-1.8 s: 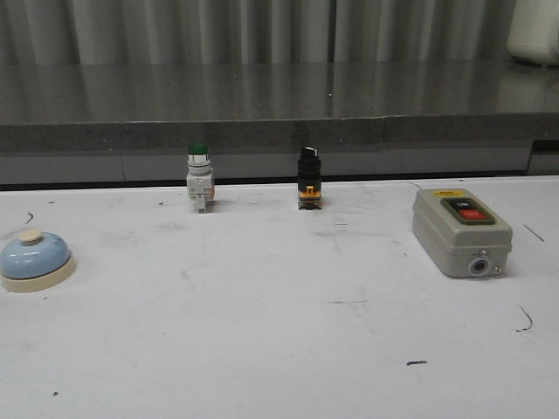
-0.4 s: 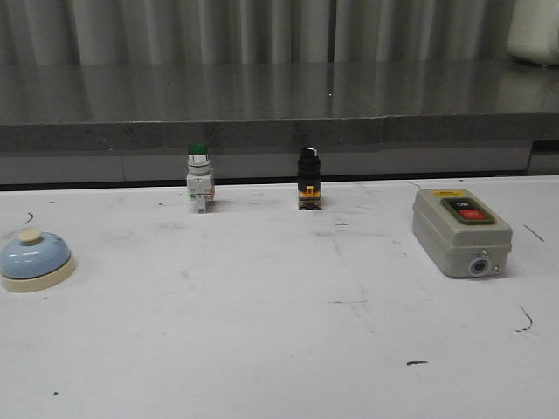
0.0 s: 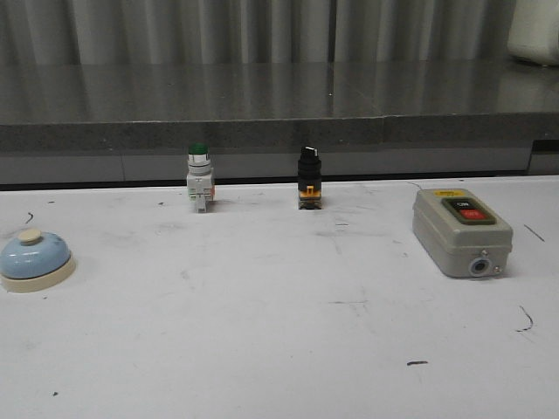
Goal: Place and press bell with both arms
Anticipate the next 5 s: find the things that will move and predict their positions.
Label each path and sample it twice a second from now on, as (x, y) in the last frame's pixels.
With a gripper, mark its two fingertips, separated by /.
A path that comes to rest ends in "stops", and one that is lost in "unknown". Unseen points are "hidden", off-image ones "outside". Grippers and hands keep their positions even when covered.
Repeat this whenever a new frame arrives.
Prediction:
blue bell with cream base: (36, 261) (36, 261) (36, 261) (36, 261) (36, 261) (36, 261) (39, 260) (109, 240) (236, 218) (296, 248) (293, 252)
robot's left gripper: outside outside outside outside outside/(12, 215) (6, 256)/(57, 266) (15, 272)/(59, 280) (56, 236)/(100, 244) (243, 215)/(284, 230) (285, 248)/(325, 266) (275, 224)/(324, 243)

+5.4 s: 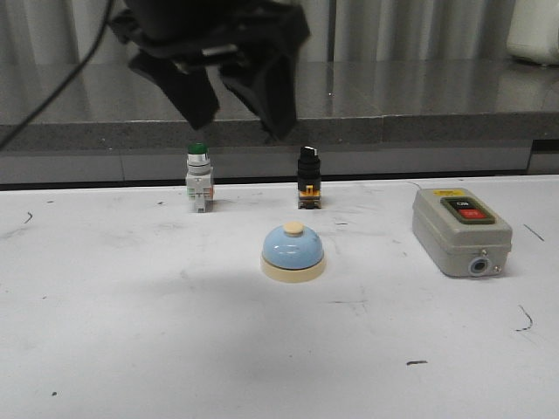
robot's left gripper: (213, 124)/(269, 135) outside outside stops
robot's right gripper: outside outside outside outside outside (346, 81)/(346, 81) (289, 212)/(289, 212) (306, 97)/(306, 97) outside outside outside

